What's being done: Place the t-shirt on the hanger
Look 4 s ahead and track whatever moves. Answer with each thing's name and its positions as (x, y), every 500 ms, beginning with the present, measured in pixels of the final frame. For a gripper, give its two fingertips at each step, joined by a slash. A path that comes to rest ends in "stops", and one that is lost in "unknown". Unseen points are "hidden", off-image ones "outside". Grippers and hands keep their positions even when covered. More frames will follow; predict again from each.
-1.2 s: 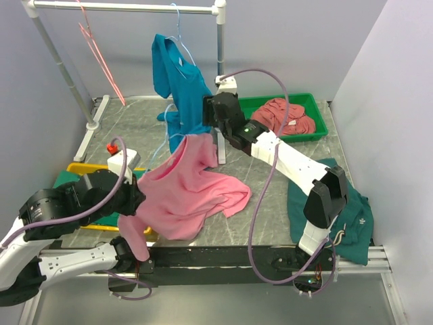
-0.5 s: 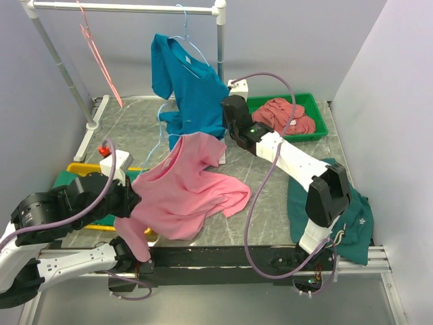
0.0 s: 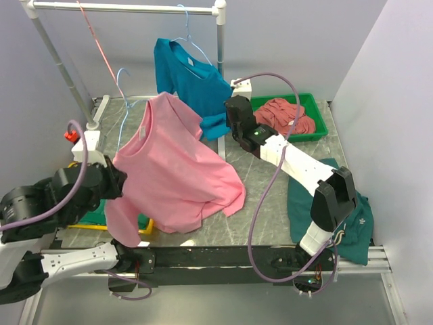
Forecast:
pink t-shirt: (172, 173) (164, 148) (156, 124) (151, 109) (153, 114) (159, 123) stops
light blue wire hanger: (135, 121) (128, 89) (121, 56) (114, 35) (118, 40) (134, 49) (138, 51) stops
turquoise t-shirt: (194, 87) (197, 89) (199, 90) (200, 90) (199, 90) (201, 91) (204, 93) (203, 94) (202, 95)
pink wire hanger: (100, 54) (99, 54) (96, 54) (94, 54) (95, 52) (97, 51) (97, 48) stops
robot's left gripper: (126, 174)/(126, 174) (133, 144)/(133, 144) (127, 106)/(127, 106) (117, 85)/(117, 85) (121, 88)/(121, 88) (131, 87)/(131, 87) (132, 92)/(137, 91) (113, 82)/(142, 79) (174, 115)/(199, 120)
robot's right gripper: (235, 111)/(235, 111) (236, 110)/(236, 110) (236, 111)/(236, 111) (235, 111)/(235, 111) (234, 112)/(234, 112) (233, 115)/(233, 115) (231, 117)/(233, 116) (219, 119)/(235, 117) (228, 123)/(251, 121)

